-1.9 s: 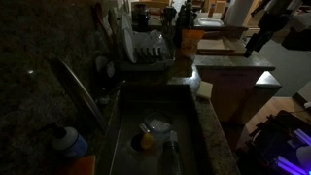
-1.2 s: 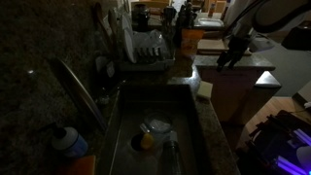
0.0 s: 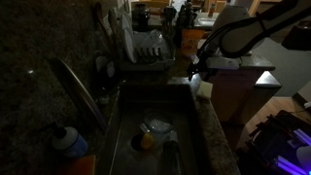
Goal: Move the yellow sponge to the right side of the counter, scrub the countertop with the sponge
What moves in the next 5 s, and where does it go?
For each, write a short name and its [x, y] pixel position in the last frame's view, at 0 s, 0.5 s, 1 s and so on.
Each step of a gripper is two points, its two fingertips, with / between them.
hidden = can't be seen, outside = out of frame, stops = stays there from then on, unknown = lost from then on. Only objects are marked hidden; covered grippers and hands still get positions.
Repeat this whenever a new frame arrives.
yellow sponge: [205, 90] [205, 90] [205, 90] [205, 90] [207, 89] [209, 87] [211, 74] [226, 58] [251, 46] [258, 45] [239, 46]
gripper: [204, 80]/[190, 80] [221, 89]/[204, 87] [213, 87]/[197, 84] [211, 87]/[196, 85] [209, 90]/[196, 87] [207, 89]/[201, 88] [205, 78]/[203, 78] [222, 56]/[220, 56] [253, 43]/[251, 43] [258, 45]/[255, 44] [239, 43]/[237, 42]

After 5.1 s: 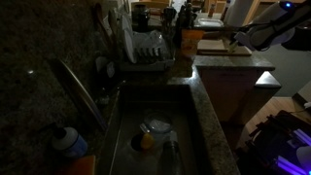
yellow sponge: [233, 47] [238, 49] [243, 51] [247, 48] [234, 47] [216, 56] stops
gripper: [232, 45]/[230, 44] [217, 53]/[216, 52] [239, 52]/[237, 51] [246, 49]/[244, 48] [233, 46]/[232, 45] [229, 43]/[225, 36] [235, 42]/[228, 31] [230, 38]/[224, 27] [219, 43]/[215, 32] [218, 48]/[213, 37] [219, 51]/[213, 41]

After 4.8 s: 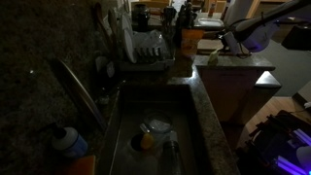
yellow sponge: [214, 56] [219, 60] stops
gripper: [218, 50]/[213, 40] [226, 53]/[219, 44] [232, 53]/[223, 45] [231, 56]/[221, 48] [231, 57]/[220, 50] [228, 65]/[218, 58] [228, 62]/[217, 56] [228, 62]/[217, 56] [226, 63]/[215, 58] [226, 63]/[215, 57] [223, 58]/[213, 52]

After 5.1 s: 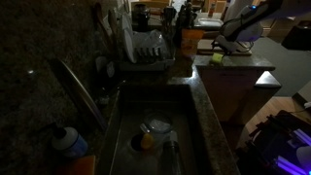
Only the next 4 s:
gripper: [222, 57]/[212, 50] [225, 55]/[215, 49] [228, 52]/[217, 47] [226, 59]/[215, 54] [221, 61]/[210, 56] [221, 61]/[210, 56] [220, 61]/[213, 57] [220, 60]/[217, 58] [224, 60]/[223, 58]

